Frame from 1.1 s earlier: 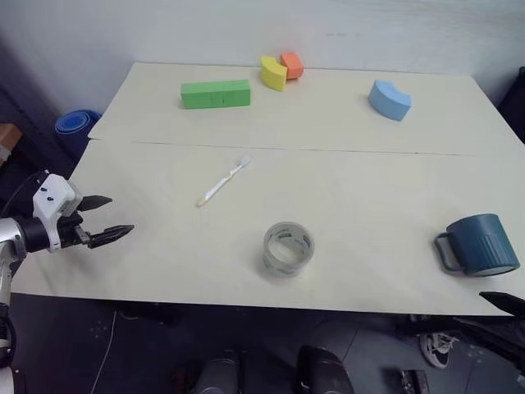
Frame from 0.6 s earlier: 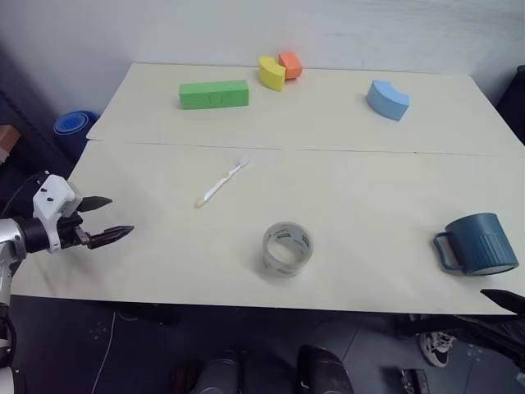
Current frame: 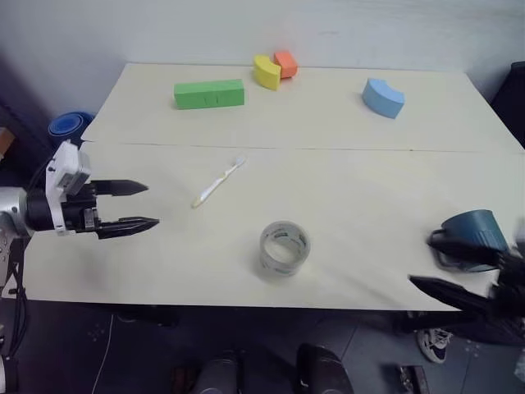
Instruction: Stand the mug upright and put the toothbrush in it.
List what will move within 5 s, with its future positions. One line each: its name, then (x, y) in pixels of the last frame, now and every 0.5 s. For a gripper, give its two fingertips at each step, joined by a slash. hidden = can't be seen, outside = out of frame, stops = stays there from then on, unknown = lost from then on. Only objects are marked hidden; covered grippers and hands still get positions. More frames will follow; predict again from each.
clear tape roll: (286, 248) (286, 248) (286, 248) (304, 250) (353, 200) (523, 198) (522, 236) (522, 236) hidden hidden (520, 236)
dark teal mug: (479, 242) (479, 242) (479, 242) (479, 242) (479, 242) (479, 242) (479, 242) (479, 242) (482, 241) (486, 238) (467, 228)
left gripper: (148, 188)/(160, 221) (199, 213)/(189, 259) (212, 202)/(205, 248) (221, 201)/(215, 246) (254, 188)/(247, 236) (308, 191)/(300, 241) (301, 187)/(295, 237) (296, 183)/(290, 233) (296, 180)/(291, 229) (299, 177)/(294, 227) (289, 173)/(286, 222)
right gripper: (408, 277)/(427, 241) (287, 215)/(308, 193) (286, 248)/(310, 243) (299, 238)/(308, 236) (353, 189)/(361, 185) outside outside (482, 188)/(489, 189) (448, 222)/(451, 228) (444, 239)/(449, 238) (422, 240)/(428, 235)

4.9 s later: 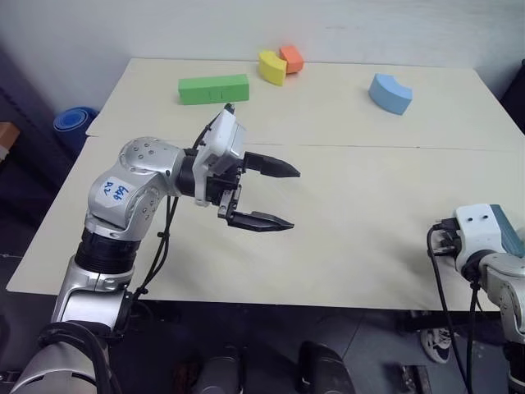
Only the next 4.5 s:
clear tape roll: (522, 236) (515, 236) (510, 236) (510, 236) (510, 236) hidden (510, 236) stops
dark teal mug: (487, 235) (386, 200) (296, 170) (298, 189) (306, 187) stops
white and yellow toothbrush: hidden hidden (220, 181) (220, 181) (220, 181) (220, 181) (220, 181) (220, 180) (231, 155) (281, 62)
left gripper: (300, 175)/(294, 226) (245, 165)/(251, 207) (199, 155)/(215, 192) (207, 165)/(221, 202) (175, 181)/(189, 217) (67, 164)/(94, 190) (173, 167)/(194, 187) (220, 168)/(235, 181) (238, 147)/(243, 150) (291, 40)/(296, 43)
right gripper: (440, 248)/(445, 242) (350, 210)/(357, 206) (270, 178)/(277, 175) (265, 216)/(281, 208) (307, 259)/(326, 230) (399, 250)/(408, 209) (404, 250)/(418, 204) (407, 249)/(426, 200) (413, 245)/(434, 198) (416, 239)/(441, 196)

